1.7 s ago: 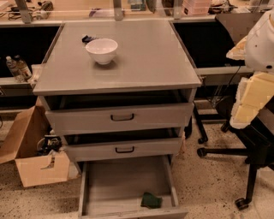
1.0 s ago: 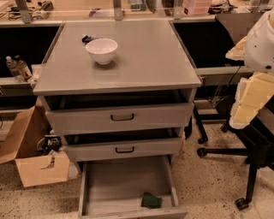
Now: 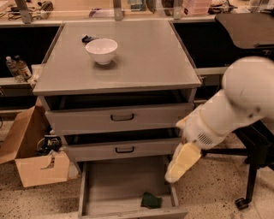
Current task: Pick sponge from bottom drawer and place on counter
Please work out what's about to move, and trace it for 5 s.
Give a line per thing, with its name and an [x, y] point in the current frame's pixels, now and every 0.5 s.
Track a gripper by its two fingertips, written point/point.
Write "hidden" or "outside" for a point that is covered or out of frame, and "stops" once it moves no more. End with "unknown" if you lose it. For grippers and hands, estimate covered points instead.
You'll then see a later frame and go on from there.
robot gripper with cream fingers: [170, 180]/[177, 124] [156, 194]/[167, 142] [150, 199]/[163, 149] [149, 205]/[162, 157] [148, 214]/[162, 172] [148, 217]/[162, 180] [148, 212]/[163, 177] [146, 208]/[162, 175] [143, 206]/[156, 174] [141, 203]/[154, 173] [140, 200]/[152, 172]

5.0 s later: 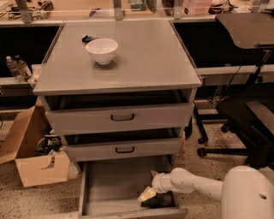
green sponge: [151, 201] [151, 201] [151, 201] [151, 200] [152, 198] [153, 194] [153, 190] [152, 188] [154, 188] [154, 189] [152, 188]
robot gripper with cream fingers: [140, 200]/[152, 172] [141, 203]/[152, 174] [142, 205]/[152, 176] [142, 206]/[151, 180] [143, 202]/[149, 184] [143, 196]/[148, 183] [142, 192]/[147, 179] [141, 190]/[146, 177] [142, 192]/[146, 177] [143, 197]/[146, 179] [140, 196]/[143, 177]

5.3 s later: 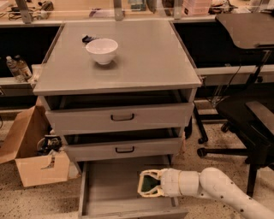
green sponge: [151, 185] [142, 162] [138, 154] [138, 147] [138, 119] [138, 93] [140, 85] [147, 59] [151, 41] [146, 37] [143, 37]
robot gripper with cream fingers: [139, 192]/[141, 174] [128, 171]/[132, 150] [124, 162]/[127, 141] [122, 155]/[126, 133] [120, 127]/[124, 104] [118, 100]/[123, 78] [121, 90]/[126, 68] [127, 62]/[135, 41] [131, 41]/[140, 23] [127, 37]/[135, 21] [125, 37]/[133, 21]

